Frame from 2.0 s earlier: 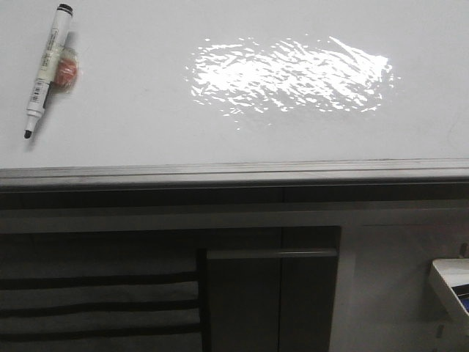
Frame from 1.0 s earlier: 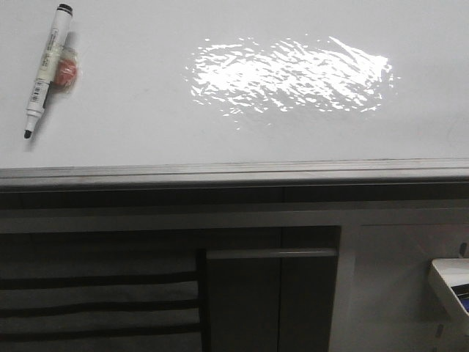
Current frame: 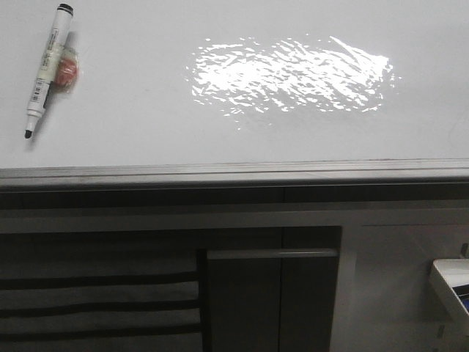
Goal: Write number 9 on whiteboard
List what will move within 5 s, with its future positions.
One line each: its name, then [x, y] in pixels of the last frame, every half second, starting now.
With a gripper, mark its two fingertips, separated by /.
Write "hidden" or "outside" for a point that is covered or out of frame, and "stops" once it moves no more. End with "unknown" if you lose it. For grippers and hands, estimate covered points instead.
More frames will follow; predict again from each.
white marker with taped red magnet: [48, 71] [48, 71] [48, 71] [51, 70] [56, 69] [62, 68] [76, 70] [136, 60] [149, 55] [163, 51] [166, 50]
left gripper: outside outside outside outside outside [61, 110]/[48, 97] [67, 106]/[54, 90] [91, 110]/[88, 73] [103, 109]/[102, 70] [116, 108]/[116, 67] [118, 108]/[119, 66]

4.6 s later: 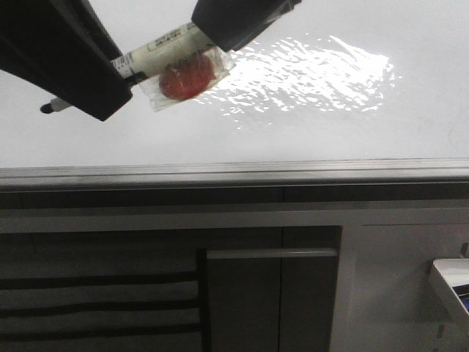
white marker with taped red magnet: [166, 50] [166, 50] [170, 56] [372, 0] [399, 29] [346, 49] [347, 45] [337, 73] [341, 73] [421, 0] [427, 7]
left gripper: [118, 108]/[119, 66] [118, 108]/[119, 66] [120, 103]/[128, 65] outside outside outside outside outside outside [194, 70]/[195, 26] [265, 76]/[262, 33]
right gripper: [208, 36]/[230, 38] [214, 40]/[232, 34] [218, 45]/[236, 37] outside [429, 25]/[454, 31] [363, 46]/[385, 50] [363, 42]/[385, 46] [353, 70]/[377, 72] [372, 70]/[393, 67] outside outside

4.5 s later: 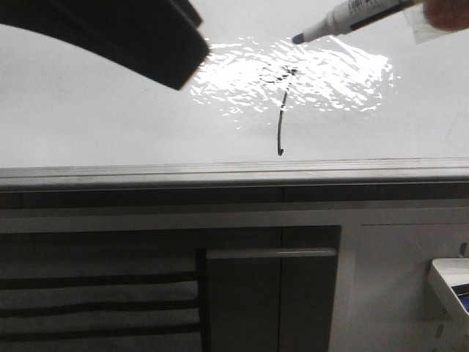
white marker with taped red magnet: [421, 0] [427, 7] [433, 14] [391, 14] [278, 4] [155, 13] [26, 34] [0, 59] [1, 68] stops
left gripper: [194, 70]/[195, 26] [265, 76]/[262, 33] [336, 82]/[330, 39] [339, 71]/[331, 33] [241, 36]/[235, 9] outside outside [2, 97]/[6, 43] [6, 107]/[12, 55] outside outside

